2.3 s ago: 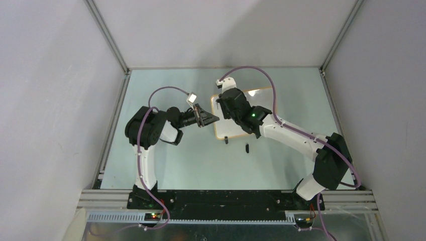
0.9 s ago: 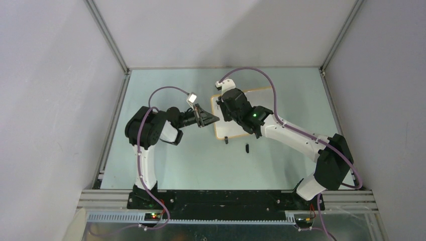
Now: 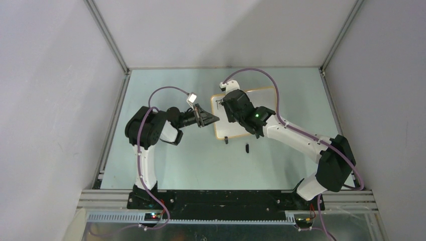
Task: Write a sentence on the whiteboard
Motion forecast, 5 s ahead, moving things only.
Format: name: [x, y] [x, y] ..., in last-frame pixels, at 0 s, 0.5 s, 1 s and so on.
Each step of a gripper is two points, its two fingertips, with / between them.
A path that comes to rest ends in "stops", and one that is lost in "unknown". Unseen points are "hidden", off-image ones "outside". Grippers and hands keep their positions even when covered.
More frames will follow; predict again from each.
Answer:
whiteboard marker: [224, 105] [222, 108] [221, 109] [229, 106] [234, 104] [233, 103] [231, 103] [231, 104] stops

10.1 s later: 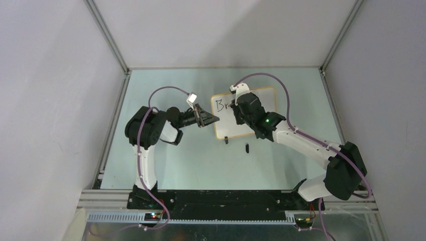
whiteboard marker: [233, 107] [234, 109] [235, 107] [235, 106] [236, 107] [236, 108] [237, 106] [240, 107] [244, 110] stops
robot's right gripper: [237, 112]/[237, 112] [238, 113]/[239, 113] [238, 111]/[239, 111] [238, 110]/[239, 110] [239, 112]/[240, 112] [240, 112]/[240, 112] [240, 111]/[240, 111] [242, 112]/[243, 112] stops

